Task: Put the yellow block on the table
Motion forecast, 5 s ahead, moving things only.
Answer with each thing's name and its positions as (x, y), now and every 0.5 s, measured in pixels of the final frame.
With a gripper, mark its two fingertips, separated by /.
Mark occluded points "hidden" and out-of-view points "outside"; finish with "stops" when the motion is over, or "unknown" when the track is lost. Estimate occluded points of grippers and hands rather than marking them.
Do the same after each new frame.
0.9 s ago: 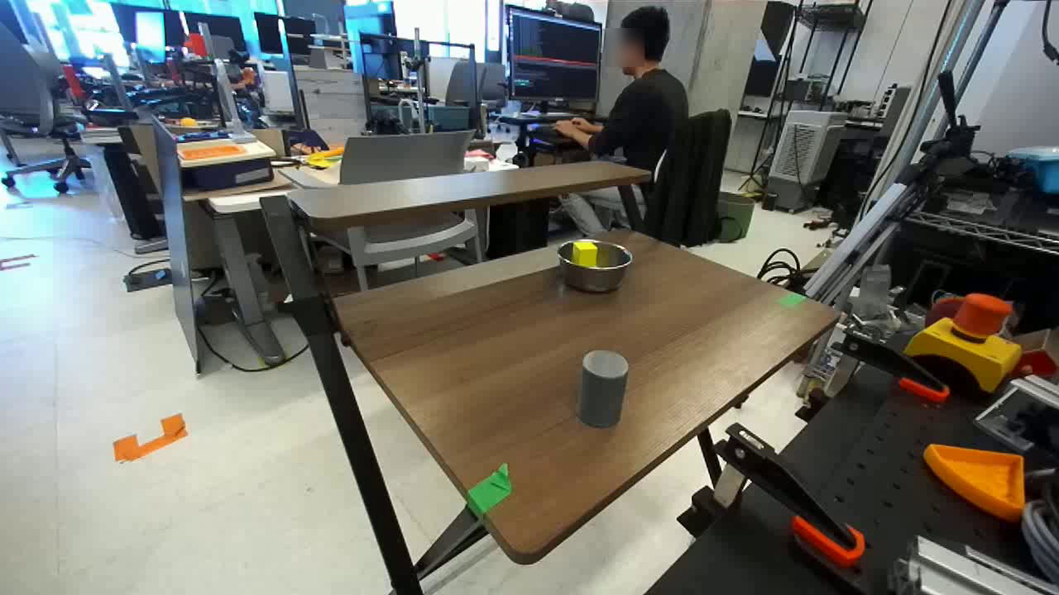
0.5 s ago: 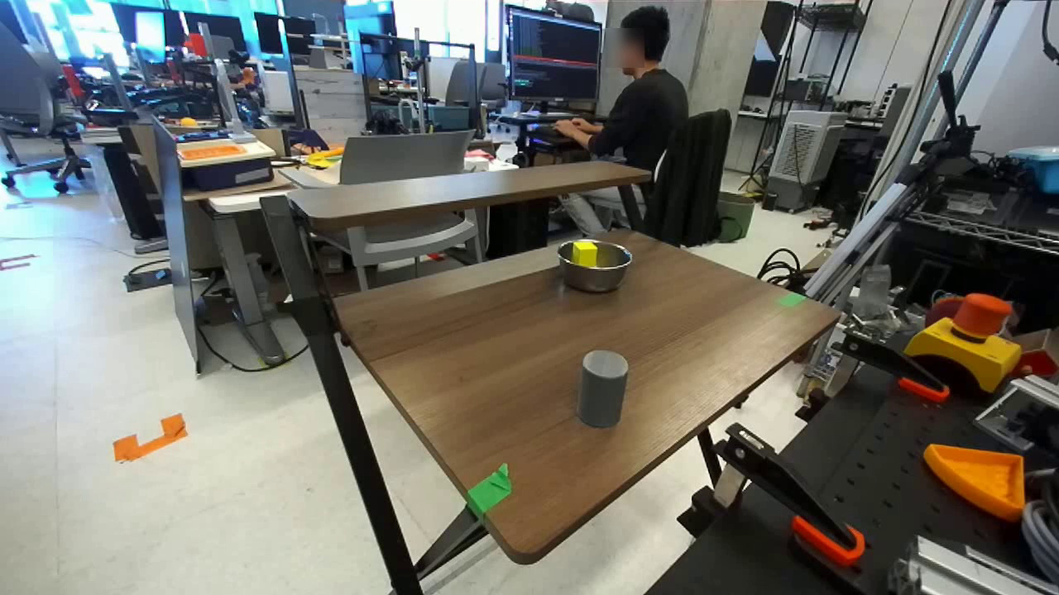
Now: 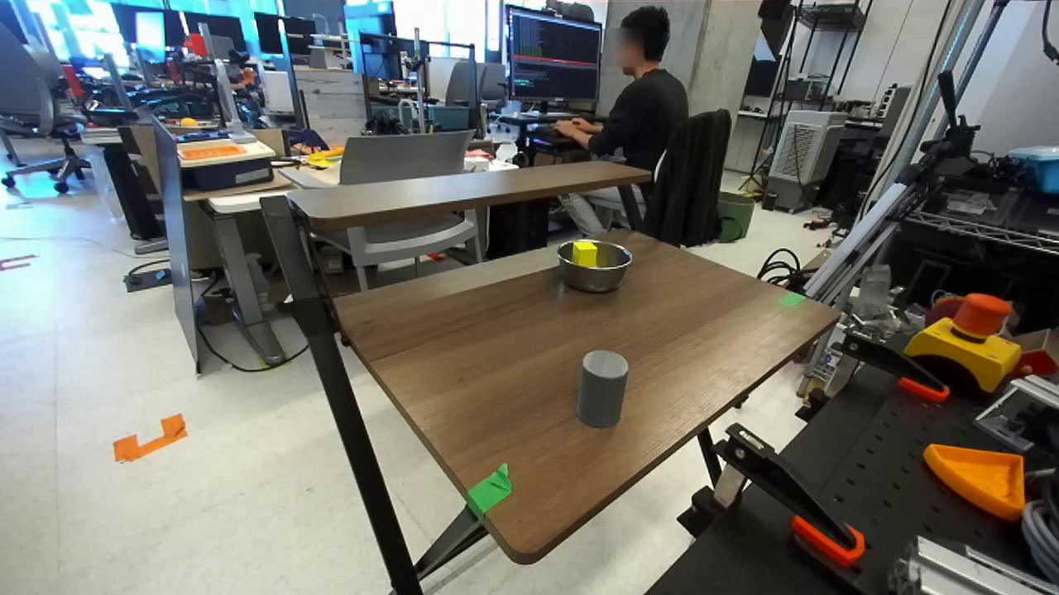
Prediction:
yellow block: (584, 259) (584, 259) (584, 259) (584, 259) (584, 259) (584, 259) (585, 260) (580, 248) (559, 210) (509, 186) (522, 273)
gripper: (774, 14)/outside (695, 106)/(647, 92) (653, 164)/(599, 157) (628, 196)/(572, 193) (617, 215)/(562, 215) (620, 233)/(567, 236) (618, 241)/(568, 246) (607, 253)/(587, 255) (582, 213)/(562, 214) (521, 172)/(501, 175) (539, 261)/(522, 268)

